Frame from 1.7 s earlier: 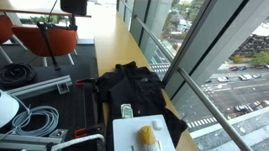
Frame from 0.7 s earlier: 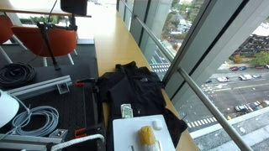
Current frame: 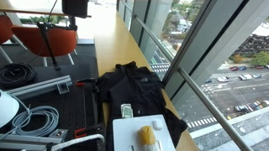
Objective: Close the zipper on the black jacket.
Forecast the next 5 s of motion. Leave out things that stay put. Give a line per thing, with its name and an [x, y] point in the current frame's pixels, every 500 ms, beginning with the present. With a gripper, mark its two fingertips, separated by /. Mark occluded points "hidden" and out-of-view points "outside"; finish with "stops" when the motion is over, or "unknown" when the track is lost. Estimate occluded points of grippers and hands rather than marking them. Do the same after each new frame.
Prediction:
gripper: [73, 14]/[80, 1] [109, 49]/[100, 35] [129, 66]/[118, 54] [138, 93]/[128, 77] [145, 111]/[134, 93] [145, 113]/[135, 98] [143, 114]/[135, 102] [146, 114]/[138, 103] [146, 114]/[138, 103] [146, 114]/[138, 103] [144, 110]/[136, 99]

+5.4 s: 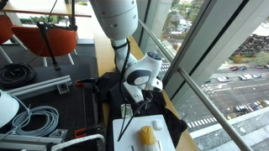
zipper pull: [138, 112] [138, 112] [138, 112] [138, 112] [138, 112] [138, 112] [138, 112] [138, 110] [138, 109] [138, 108] [138, 104]
gripper: [143, 109]/[135, 99] [142, 112]/[134, 101] [143, 115]/[135, 104] [143, 115]/[136, 105] [141, 114]/[138, 109] [140, 112]/[138, 110] [140, 111]/[138, 109] [139, 109]/[138, 107] [139, 107]/[138, 105] [139, 106]/[138, 105] [139, 103]/[137, 102]

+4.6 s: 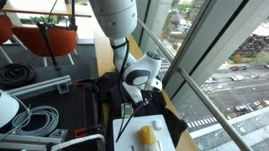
black jacket: [137, 107] [137, 106] [137, 105] [136, 101] stops
zipper pull: [138, 108] [137, 103] [137, 99] [135, 94] [134, 91] [134, 88] [133, 85] [132, 82] [131, 78] [129, 74] [128, 70]
silver laptop: [142, 136] [142, 135] [142, 134] [142, 128] stops
dollar bill: [127, 110] [127, 109] [127, 108] [127, 103] stops
white earbud case: [157, 125] [157, 123] [157, 122] [156, 116] [155, 114] stops
gripper: [139, 106]/[138, 104] [139, 102]/[137, 101] [138, 99]/[136, 97] [137, 94]/[135, 93] [136, 92]/[135, 91] [136, 90]/[135, 89] [134, 87]/[133, 86] [134, 84]/[132, 83] [133, 83]/[131, 82] [131, 79]/[130, 78] [131, 74]/[129, 74]

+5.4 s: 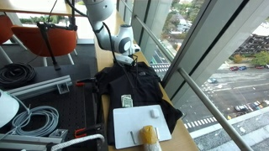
zipper pull: [127, 69] [126, 66] [126, 63] [126, 61] stops
silver laptop: [141, 126] [141, 126] [141, 126] [140, 123] [140, 122] stops
gripper: [130, 72]/[129, 71] [129, 69]/[127, 69] [129, 65]/[128, 65] [129, 63]/[128, 63] [128, 61]/[126, 61] [128, 60]/[126, 59] [128, 58]/[125, 58] [135, 57]/[127, 56] [150, 63]/[141, 60] [147, 73]/[140, 66] [142, 78]/[136, 69]

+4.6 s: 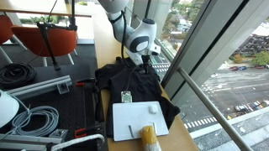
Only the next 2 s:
gripper: [146, 73]/[139, 66] [141, 78]/[135, 69] [136, 73]/[129, 64] [135, 79]/[128, 70] [135, 87]/[128, 76]

